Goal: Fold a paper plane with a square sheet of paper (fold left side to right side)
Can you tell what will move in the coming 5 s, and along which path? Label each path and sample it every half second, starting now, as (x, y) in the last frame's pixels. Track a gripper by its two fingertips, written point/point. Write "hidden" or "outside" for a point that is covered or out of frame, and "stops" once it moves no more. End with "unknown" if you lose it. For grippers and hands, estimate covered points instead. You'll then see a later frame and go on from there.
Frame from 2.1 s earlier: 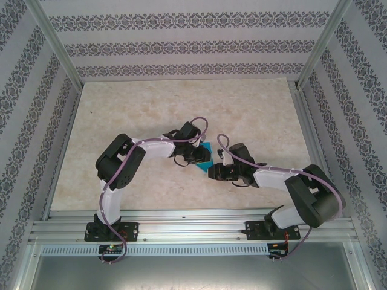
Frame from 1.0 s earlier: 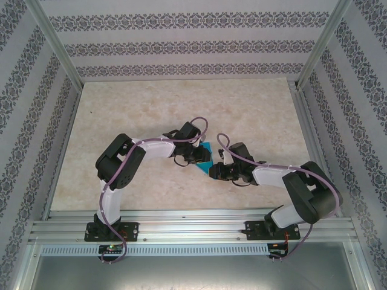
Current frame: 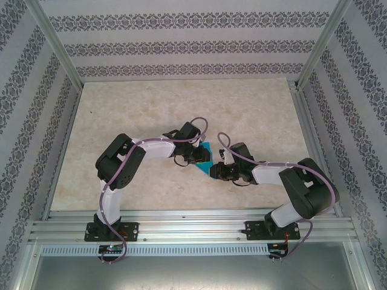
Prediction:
robot's left gripper: (205, 162)/(209, 161) (201, 150)/(206, 149) (207, 158)/(211, 157) (210, 159)/(214, 158) (207, 159)/(211, 158) (201, 155)/(205, 154) (198, 160)/(201, 159) (197, 159)/(200, 159) (196, 160)/(197, 159) (194, 163)/(195, 163) (193, 163)/(194, 163)
robot's right gripper: (208, 174)/(211, 174) (208, 174)/(210, 175) (208, 174)/(210, 175) (208, 174)/(210, 175) (208, 174)/(210, 175) (208, 173)/(211, 174) (206, 158)/(213, 158) (203, 165)/(208, 164) (200, 164)/(203, 163) stops

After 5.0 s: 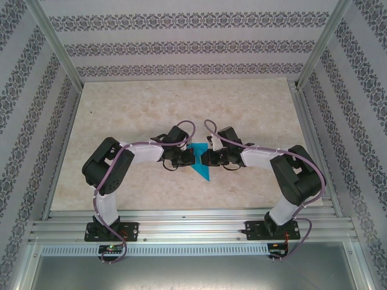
robot's left gripper: (193, 163)/(194, 163) (194, 163)/(194, 163) (194, 163)/(194, 163) (194, 163)/(194, 163) (193, 163)/(194, 162) (198, 153)/(201, 153) (203, 158)/(204, 158) stops
robot's right gripper: (200, 161)/(201, 162) (202, 162)/(203, 162) (203, 162)/(204, 162) (204, 163)/(205, 163) (205, 163)/(206, 163) (204, 163)/(205, 163) (204, 163)/(205, 163) (204, 163)/(205, 163) (206, 161)/(208, 162) (201, 168)/(203, 169) (202, 174)/(204, 174)

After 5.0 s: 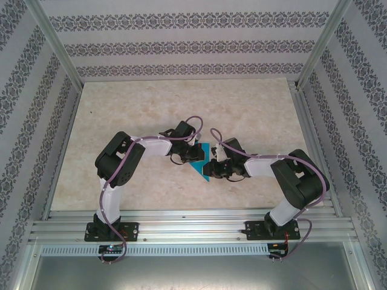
robot's left gripper: (203, 160)/(204, 160) (203, 160)/(204, 160) (204, 160)/(204, 160) (204, 160)/(204, 160) (203, 160)/(204, 160) (197, 153)/(198, 153) (192, 141)/(193, 141) (183, 135)/(185, 135) (206, 154)/(207, 154) (202, 150)/(203, 150) (202, 150)/(203, 150)
robot's right gripper: (202, 174)/(204, 174) (203, 177)/(204, 177) (206, 185)/(207, 185) (207, 174)/(208, 175) (205, 178)/(206, 178) (206, 179)/(206, 179) (205, 179)/(206, 179) (205, 179)/(206, 179) (205, 179)/(206, 179) (205, 179)/(206, 179) (206, 174)/(206, 174)

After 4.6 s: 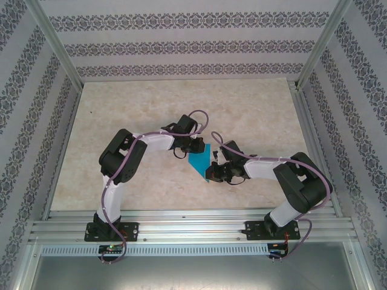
robot's left gripper: (202, 150)/(203, 150) (202, 150)/(203, 150) (202, 150)/(203, 150) (202, 150)/(203, 150) (204, 153)/(205, 153) (204, 153)/(205, 153) (203, 151)/(206, 152) (198, 130)/(204, 130) (192, 152)/(200, 150) (197, 150)/(203, 148) (203, 145)/(203, 145)
robot's right gripper: (205, 179)/(206, 179) (204, 170)/(205, 170) (199, 163)/(200, 163) (200, 165)/(201, 165) (205, 172)/(205, 172) (208, 179)/(209, 179) (219, 193)/(222, 193) (217, 168)/(223, 170) (213, 164)/(217, 167) (212, 164)/(216, 166) (217, 156)/(222, 160)

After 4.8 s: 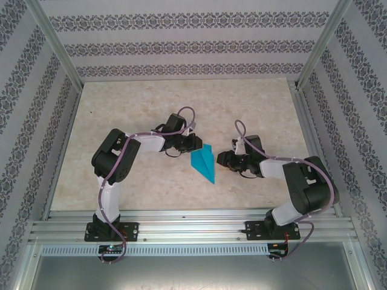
blue folded paper: (203, 160) (206, 145) (208, 131) (210, 119) (210, 121) (209, 123) (206, 127) (199, 136) (195, 141) (196, 144) (197, 147)
robot's left gripper: (201, 148)/(203, 147) (206, 128)/(206, 128) (206, 107)/(207, 107) (208, 107)/(208, 108) (208, 108)/(208, 108) (206, 107)/(207, 108) (149, 104)/(167, 104) (113, 137)/(135, 130) (111, 140)/(133, 132) (156, 145)/(171, 141) (182, 145)/(192, 140)
robot's right gripper: (215, 160)/(219, 163) (221, 145)/(225, 149) (219, 143)/(222, 140) (211, 142)/(213, 139) (211, 140)/(211, 138) (212, 142)/(212, 142) (213, 145)/(213, 145) (209, 145)/(209, 145) (195, 161)/(201, 155) (211, 147)/(225, 144) (222, 151)/(233, 151)

